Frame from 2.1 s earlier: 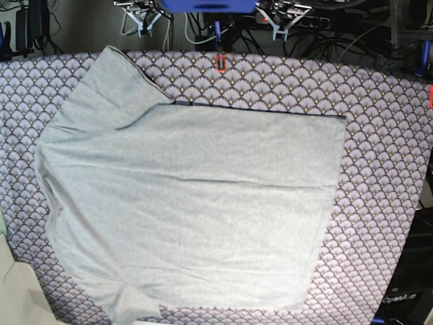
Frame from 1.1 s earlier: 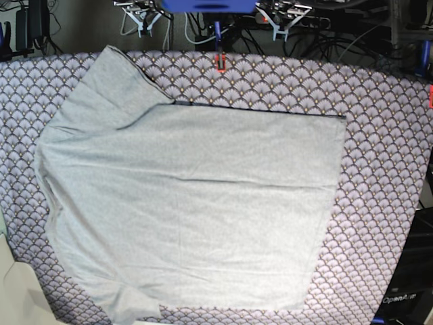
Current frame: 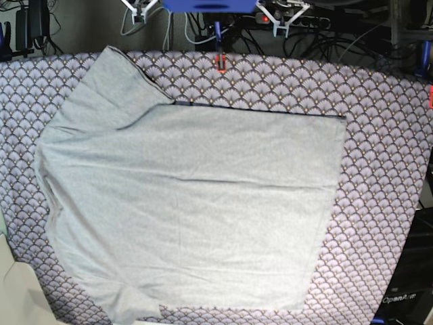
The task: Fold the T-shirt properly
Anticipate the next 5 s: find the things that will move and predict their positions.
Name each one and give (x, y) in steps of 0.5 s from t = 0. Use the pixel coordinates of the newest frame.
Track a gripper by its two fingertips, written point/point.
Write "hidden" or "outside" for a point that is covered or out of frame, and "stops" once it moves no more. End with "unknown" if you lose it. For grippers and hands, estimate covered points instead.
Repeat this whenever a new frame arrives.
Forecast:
robot's left gripper: (273, 15)/(272, 15) (274, 14)/(273, 14) outside outside (320, 15)/(320, 15) (351, 80)/(351, 80) (363, 129)/(363, 129) (356, 127)/(342, 128) (350, 127)/(338, 129) (336, 131)/(323, 133) (330, 129)/(329, 129)
robot's right gripper: (150, 2)/(148, 2) outside outside outside (105, 9)/(103, 9) (95, 77)/(93, 77) (101, 107)/(100, 108) stops

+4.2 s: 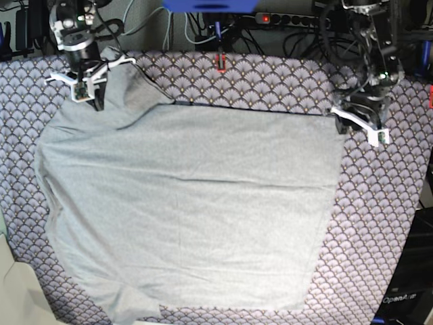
light grey T-shirt: (183, 196) (183, 196) (183, 196) (183, 196) (183, 196) (183, 196) (183, 196) (183, 196) (184, 202) (184, 214) (184, 223)
robot's left gripper: (349, 130)/(336, 132) (335, 131)/(323, 132) (330, 129)/(329, 129) (331, 128)/(330, 128) (333, 128)/(332, 128) (333, 127)/(332, 127) (333, 127)/(332, 127) (334, 126)/(332, 126) (336, 136)/(335, 136) (338, 168)/(337, 168) (333, 193)/(332, 193)
robot's right gripper: (104, 108)/(102, 108) (104, 108)/(102, 108) (101, 108)/(99, 108) (103, 100)/(88, 101) (86, 97)/(71, 95) (95, 81)/(82, 78) (112, 78)/(100, 76) (102, 76)/(101, 76) (84, 109)/(83, 109) (69, 153)/(67, 153) (75, 181)/(74, 181)

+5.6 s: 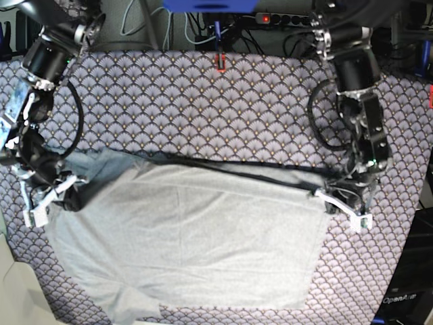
light grey T-shirt: (183, 232) (183, 234) (182, 236) (181, 239) stops
robot's left gripper: (327, 211)/(326, 211) (326, 228)/(324, 228) (321, 237)/(320, 238) (327, 244)/(326, 245) (323, 239)/(322, 239) (323, 248)/(322, 249) (320, 246)/(319, 246) (321, 253)/(320, 253) (327, 239)/(310, 244) (329, 229)/(311, 234) (313, 226)/(312, 226)
robot's right gripper: (79, 208)/(77, 208) (86, 224)/(85, 224) (94, 234)/(93, 234) (86, 240)/(85, 240) (78, 249)/(77, 249) (82, 250)/(81, 250) (80, 252)/(79, 252) (85, 255)/(84, 255) (85, 254)/(81, 254) (92, 238)/(79, 238) (142, 200)/(141, 201)

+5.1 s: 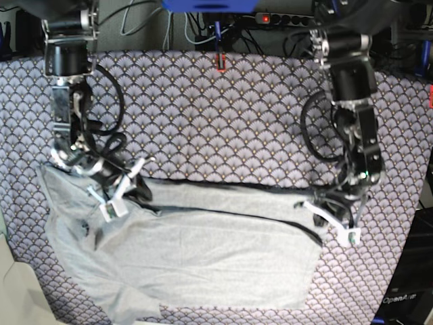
robot's left gripper: (315, 222)/(315, 222) (332, 189)/(331, 189) (343, 185)/(343, 185) (347, 185)/(346, 185) (351, 195)/(351, 195) (355, 189)/(355, 189) (357, 182)/(357, 182) (355, 184)/(355, 184) (355, 183)/(355, 183) (358, 183)/(358, 183) (324, 220)/(324, 220)
robot's right gripper: (151, 199)/(151, 200) (155, 200)/(155, 200) (160, 204)/(159, 205) (165, 204)/(164, 204) (163, 202)/(162, 203) (184, 277)/(183, 278) (186, 224)/(185, 224) (171, 210)/(170, 211) (163, 211)/(162, 212) (162, 279)/(161, 279) (166, 217)/(165, 217)

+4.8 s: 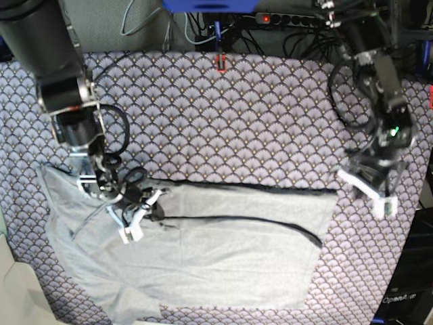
robot's left gripper: (350, 199)/(350, 199) (285, 215)/(285, 215) (266, 206)/(266, 206) (253, 217)/(252, 217) (254, 235)/(254, 235) (266, 251)/(266, 251) (223, 225)/(223, 225) (212, 211)/(212, 211) (218, 224)/(218, 224) (258, 253)/(258, 253) (276, 238)/(276, 238)
robot's right gripper: (164, 218)/(163, 219) (152, 229)/(152, 230) (148, 214)/(147, 215) (132, 199)/(131, 200) (105, 170)/(104, 171) (99, 163)/(98, 164) (114, 171)/(113, 172) (113, 171)/(112, 172) (113, 170)/(112, 171) (115, 157)/(114, 157) (139, 186)/(138, 187)

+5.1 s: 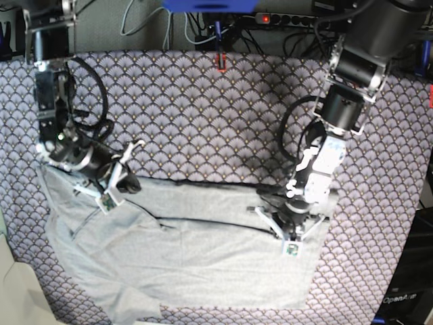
robot's left gripper: (276, 235)/(276, 235) (290, 215)/(290, 215) (294, 211)/(294, 211) (301, 209)/(301, 209) (302, 208)/(302, 208) (304, 208)/(304, 208) (294, 236)/(294, 236) (332, 192)/(313, 195) (322, 184)/(303, 188) stops
robot's right gripper: (140, 188)/(139, 189) (139, 197)/(138, 197) (150, 204)/(149, 204) (121, 236)/(120, 236) (78, 216)/(77, 216) (47, 202)/(45, 202) (23, 193)/(18, 192) (13, 163)/(7, 157) (15, 159)/(8, 153) (35, 166)/(24, 165) (38, 168)/(23, 164)

